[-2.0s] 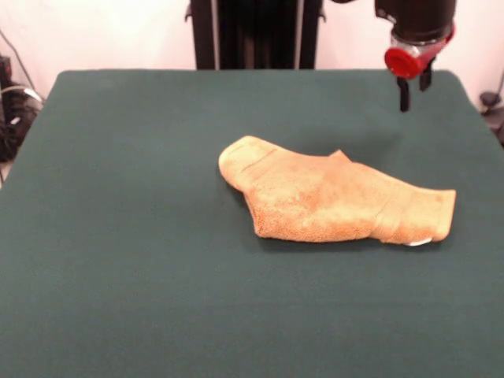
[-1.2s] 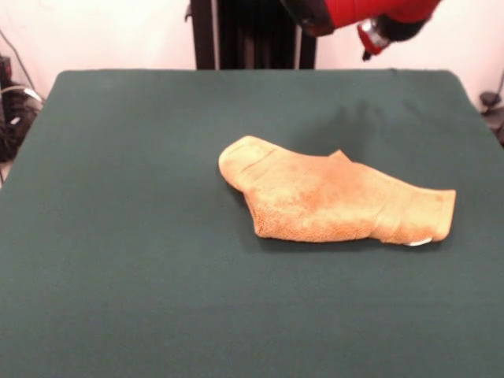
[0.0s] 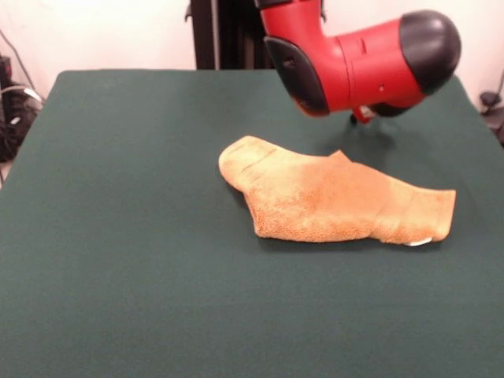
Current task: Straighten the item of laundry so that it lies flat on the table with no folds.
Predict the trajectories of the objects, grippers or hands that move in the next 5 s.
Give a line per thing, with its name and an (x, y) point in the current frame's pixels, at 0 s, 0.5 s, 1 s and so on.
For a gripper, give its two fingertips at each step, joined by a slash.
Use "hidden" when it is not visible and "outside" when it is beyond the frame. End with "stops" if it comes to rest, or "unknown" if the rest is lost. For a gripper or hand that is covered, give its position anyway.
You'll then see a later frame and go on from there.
red robot gripper: (353, 121)/(379, 103) (355, 132)/(382, 114) (358, 132)/(386, 114) (367, 133)/(397, 115) (384, 140)/(416, 124) (386, 114)/(420, 98) (379, 124)/(413, 109) (372, 125)/(407, 110) (368, 98)/(406, 83) (366, 52)/(406, 38) outside

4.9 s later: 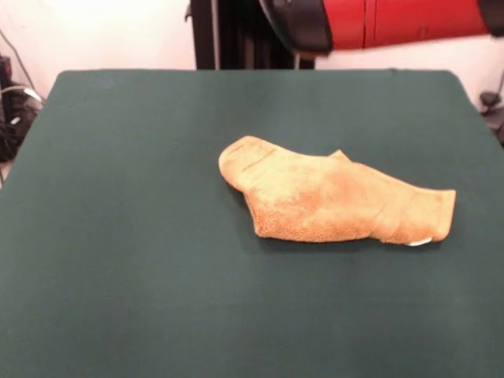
red robot gripper: outside (402, 108)/(451, 98) (413, 175)/(466, 166) (417, 203)/(472, 194) (418, 218)/(474, 210) (415, 235)/(469, 228) (404, 229)/(453, 222) (398, 207)/(445, 200) (424, 187)/(469, 178) (467, 175)/(502, 166) (462, 187)/(502, 180)

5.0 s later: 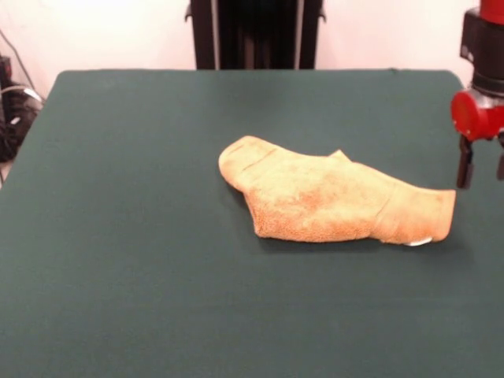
red robot gripper: (462, 187)/(502, 180) (455, 190)/(496, 181) (457, 193)/(498, 184) (449, 199)/(493, 190) (398, 224)/(447, 217) (367, 250)/(413, 245) (388, 237)/(430, 230) (390, 216)/(432, 209) (413, 181)/(459, 174) (449, 161)/(494, 154) (456, 162)/(500, 155)

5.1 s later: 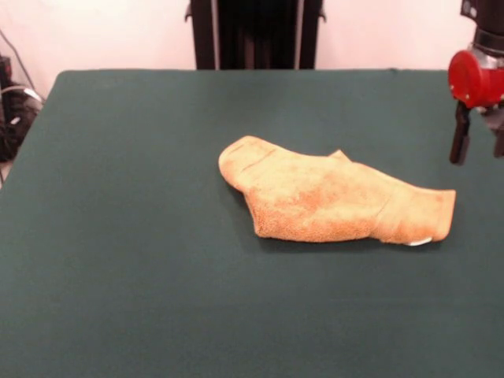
orange towel: (331, 197) (331, 197) (331, 197) (331, 197) (331, 197) (331, 197) (331, 197) (331, 198) (331, 200) (332, 203) (334, 211)
red robot gripper: (456, 163)/(499, 157) (433, 168)/(477, 162) (414, 168)/(457, 164) (412, 167)/(453, 162) (432, 168)/(471, 164) (436, 180)/(471, 175) (423, 192)/(456, 188) (418, 198)/(451, 195) (419, 203)/(453, 200) (420, 211)/(456, 207) (426, 229)/(458, 225)

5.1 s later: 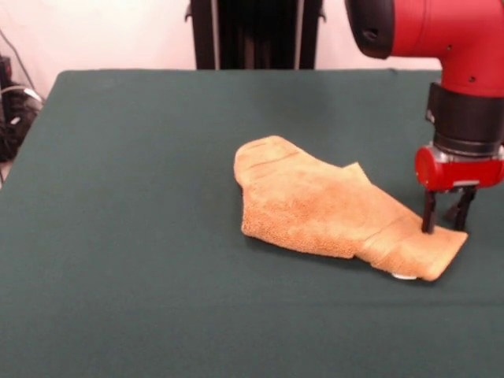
orange towel: (334, 213) (335, 215) (335, 218) (333, 226) (333, 227) (333, 227) (330, 225) (318, 218) (300, 200) (300, 195) (300, 196)
red robot gripper: (427, 232)/(458, 229) (429, 241)/(443, 235) (430, 250)/(444, 243) (424, 267)/(439, 260) (423, 268)/(438, 262) (421, 268)/(436, 262) (414, 265)/(427, 260) (393, 252)/(405, 246) (374, 220)/(377, 212) (375, 197)/(364, 180) (373, 195)/(359, 178)

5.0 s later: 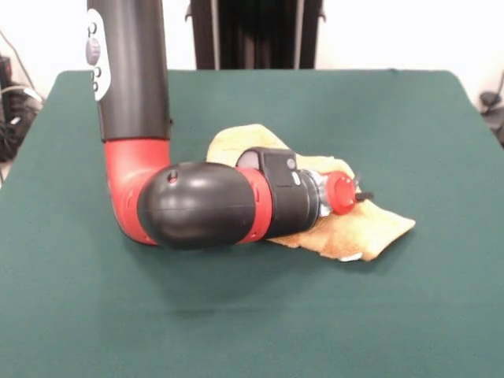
orange towel: (300, 196) (300, 198) (303, 204) stops
red robot gripper: (373, 195)/(359, 178) (368, 199)/(354, 185) (372, 222)/(378, 212) (431, 263)/(445, 251) (477, 277)/(488, 266) (475, 282)/(486, 272) (432, 281)/(449, 271) (413, 255)/(429, 246) (409, 210)/(424, 201) (387, 212)/(422, 192) (380, 214)/(424, 190)

